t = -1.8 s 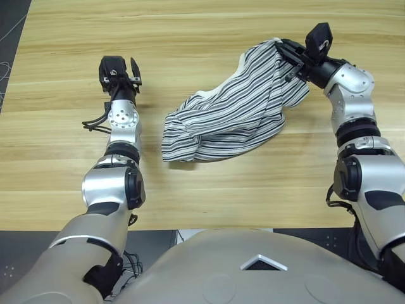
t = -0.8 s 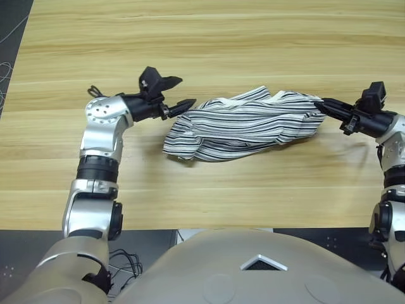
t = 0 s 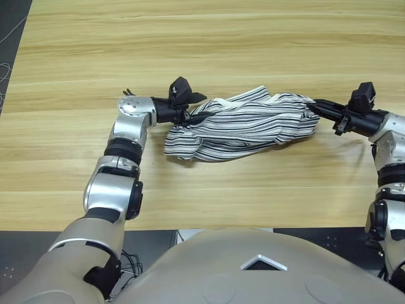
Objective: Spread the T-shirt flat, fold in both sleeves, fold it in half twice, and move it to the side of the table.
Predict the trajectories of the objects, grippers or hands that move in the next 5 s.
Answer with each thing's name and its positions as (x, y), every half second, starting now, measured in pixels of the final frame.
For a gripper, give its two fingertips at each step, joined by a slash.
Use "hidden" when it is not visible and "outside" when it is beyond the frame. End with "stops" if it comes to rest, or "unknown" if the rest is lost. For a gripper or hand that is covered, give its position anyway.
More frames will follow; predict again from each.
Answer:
black-and-white striped T-shirt: (240, 125) (240, 125) (236, 121) (235, 108) (236, 115) (237, 119) (236, 119) (235, 117) (236, 117) (236, 115) (218, 64)
left gripper: (207, 98)/(215, 113) (210, 108)/(213, 112) (205, 94)/(206, 97) (198, 77)/(200, 81) (198, 120)/(199, 125) (200, 146)/(199, 153) (206, 144)/(205, 153) (210, 139)/(210, 144) (209, 144)/(209, 147) (197, 111)/(197, 114) outside
right gripper: (310, 101)/(306, 105) (308, 101)/(304, 105) (307, 101)/(303, 105) (307, 60)/(303, 64) (305, 75)/(301, 79) (303, 84)/(299, 89) (301, 85)/(297, 90) (299, 86)/(294, 91) (298, 87)/(293, 92) (299, 68)/(294, 72) outside

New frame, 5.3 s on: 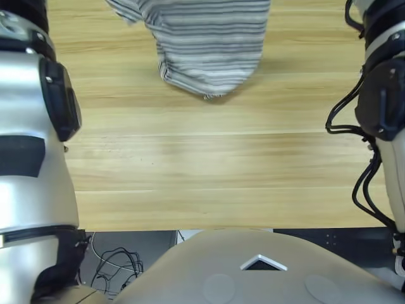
black-and-white striped T-shirt: (204, 25) (230, 19) (284, 30) (292, 37) (293, 41) (294, 43) (293, 44) (292, 45) stops
left gripper: outside outside outside outside (223, 89)/(234, 104) (238, 85)/(251, 96) (251, 86)/(265, 94) (249, 87)/(263, 94) (246, 84)/(260, 90) (249, 84)/(263, 91) (257, 83)/(267, 91)

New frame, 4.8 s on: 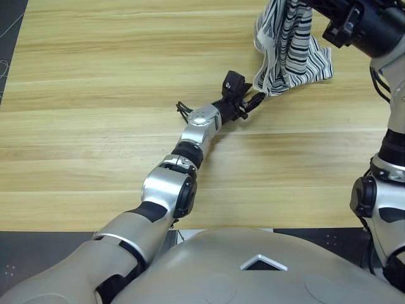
black-and-white striped T-shirt: (290, 48) (290, 47) (277, 63) (255, 89) (231, 77) (207, 40) (145, 3) (185, 50) (192, 111) (189, 134) (189, 136)
left gripper: (252, 84)/(265, 93) (263, 82)/(271, 89) (237, 89)/(242, 95) (187, 103)/(190, 110) outside outside outside (130, 99)/(129, 105) (152, 173)/(151, 178) (171, 198)/(168, 206) (150, 162)/(149, 173)
right gripper: outside outside outside (316, 23)/(311, 30) outside outside outside (262, 63)/(259, 70) (262, 123)/(260, 129) (271, 157)/(274, 167) (255, 141)/(255, 151)

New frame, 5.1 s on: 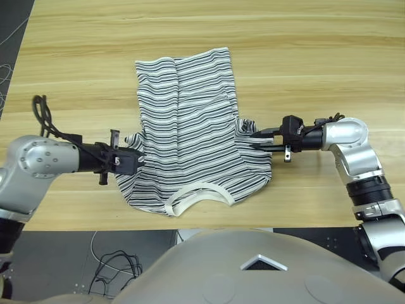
black-and-white striped T-shirt: (189, 136) (184, 135) (180, 141) (179, 141) (181, 140) (190, 134) (193, 132) stops
left gripper: (144, 153)/(144, 164) (127, 157)/(127, 165) (131, 151)/(131, 158) (143, 71)/(145, 82) (146, 81)/(147, 86) (137, 75)/(139, 81) (135, 46)/(139, 57) (128, 76)/(134, 86) (102, 153)/(111, 164) (108, 155)/(121, 165) (113, 151)/(121, 158)
right gripper: (250, 136)/(249, 146) (279, 151)/(279, 160) (263, 134)/(261, 144) (215, 91)/(211, 100) (214, 87)/(212, 91) (232, 81)/(231, 86) (226, 83)/(225, 89) (252, 62)/(248, 68) (283, 0)/(270, 6) (276, 3)/(267, 14) (274, 8)/(266, 20)

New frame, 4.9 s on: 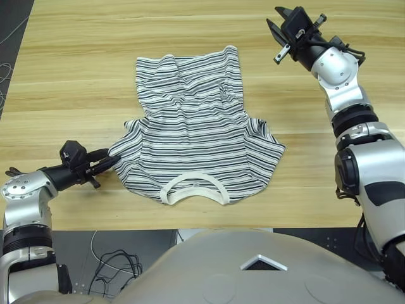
left gripper: (112, 149)/(121, 157) (118, 156)/(122, 160) (126, 153)/(132, 157) (157, 159)/(162, 164) (166, 162)/(170, 171) (160, 160)/(164, 172) (144, 146)/(149, 159) (97, 93)/(106, 106) (103, 98)/(113, 110) (107, 101)/(117, 112) (111, 103)/(120, 114)
right gripper: (275, 8)/(266, 19) (271, 12)/(263, 23) (268, 16)/(260, 27) (265, 21)/(258, 32) (262, 23)/(254, 34) (279, 29)/(272, 40) (293, 54)/(286, 65) (290, 134)/(284, 147) (281, 139)/(273, 148) (279, 145)/(273, 154) (279, 149)/(275, 154)

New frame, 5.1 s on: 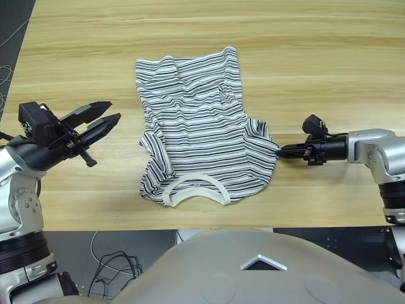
left gripper: (112, 103)/(121, 115) (110, 103)/(119, 114) (110, 102)/(119, 114) (112, 103)/(120, 115) (116, 110)/(122, 123) (130, 142)/(130, 160) (145, 174)/(137, 197) (161, 172)/(153, 196) (159, 178)/(153, 194) (161, 185)/(158, 192) (165, 177)/(163, 186)
right gripper: (278, 149)/(275, 153) (271, 140)/(268, 145) (241, 156)/(238, 161) (230, 159)/(228, 166) (231, 163)/(230, 170) (244, 166)/(248, 178) (258, 168)/(266, 186) (247, 170)/(255, 184) (244, 181)/(252, 188) (244, 179)/(250, 183) (244, 168)/(253, 174)

